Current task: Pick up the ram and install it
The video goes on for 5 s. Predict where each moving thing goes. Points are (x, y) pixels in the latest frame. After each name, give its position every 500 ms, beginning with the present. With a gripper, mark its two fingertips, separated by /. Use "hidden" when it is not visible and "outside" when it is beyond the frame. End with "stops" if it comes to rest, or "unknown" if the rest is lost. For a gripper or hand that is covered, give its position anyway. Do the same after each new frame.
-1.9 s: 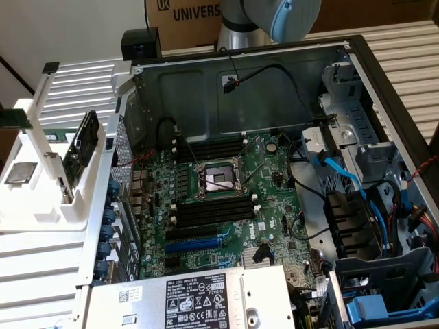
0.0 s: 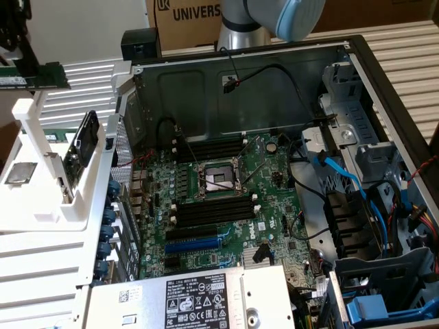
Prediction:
green RAM stick: (21, 77) (42, 72) (63, 66) (69, 66) (86, 64) (106, 61) (116, 62) (126, 62) (136, 63) (150, 69) (165, 75)
black two-finger gripper: (30, 76)/(32, 72) (52, 71)/(54, 67) (75, 65)/(77, 62) (82, 65)/(83, 61) (98, 62)/(100, 59) (119, 60)/(121, 57) (130, 61)/(131, 57) (140, 61)/(141, 58) (150, 62)/(151, 58) (164, 67)/(165, 64) (179, 74)/(179, 70)

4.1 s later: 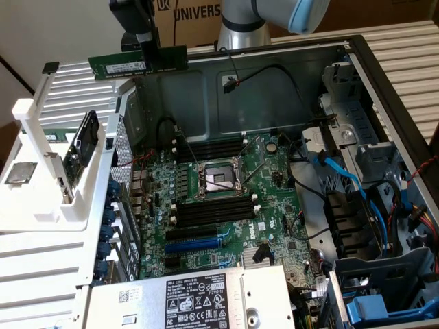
green RAM stick: (139, 63) (153, 70) (168, 77) (183, 84) (198, 90) (203, 100) (207, 110) (211, 120) (215, 128) (216, 133) (216, 138)
black two-finger gripper: (152, 62)/(153, 58) (167, 68)/(168, 65) (182, 75)/(182, 72) (197, 82)/(197, 78) (212, 88)/(212, 85) (216, 98)/(216, 94) (221, 107)/(221, 104) (225, 117)/(225, 113) (229, 125)/(229, 122) (230, 130)/(230, 126) (230, 134)/(230, 131)

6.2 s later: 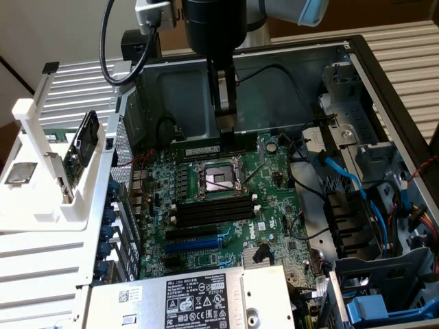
green RAM stick: (214, 148) (213, 150) (213, 151) (213, 151) (213, 151) (213, 152) (212, 156) (212, 162) (213, 169) (214, 171) (214, 173)
black two-finger gripper: (227, 144)/(227, 141) (226, 146)/(226, 143) (226, 147)/(226, 143) (226, 147)/(226, 143) (226, 147)/(226, 144) (226, 148)/(226, 145) (225, 153)/(225, 149) (225, 159)/(225, 155) (226, 167)/(226, 163) (226, 168)/(226, 164) (226, 170)/(226, 167)

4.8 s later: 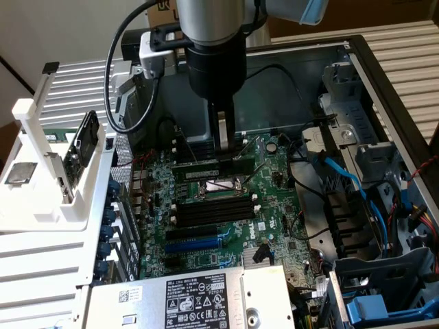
green RAM stick: (214, 171) (214, 175) (215, 183) (214, 188) (214, 191) (214, 192) (215, 193) (215, 194) (216, 194) (216, 196) (215, 199)
black two-finger gripper: (226, 169)/(226, 165) (226, 173)/(226, 169) (227, 181)/(227, 177) (227, 186)/(227, 182) (227, 189)/(227, 186) (227, 190)/(227, 187) (227, 191)/(227, 187) (228, 192)/(228, 188) (228, 192)/(228, 189) (227, 194)/(227, 191) (225, 197)/(225, 194)

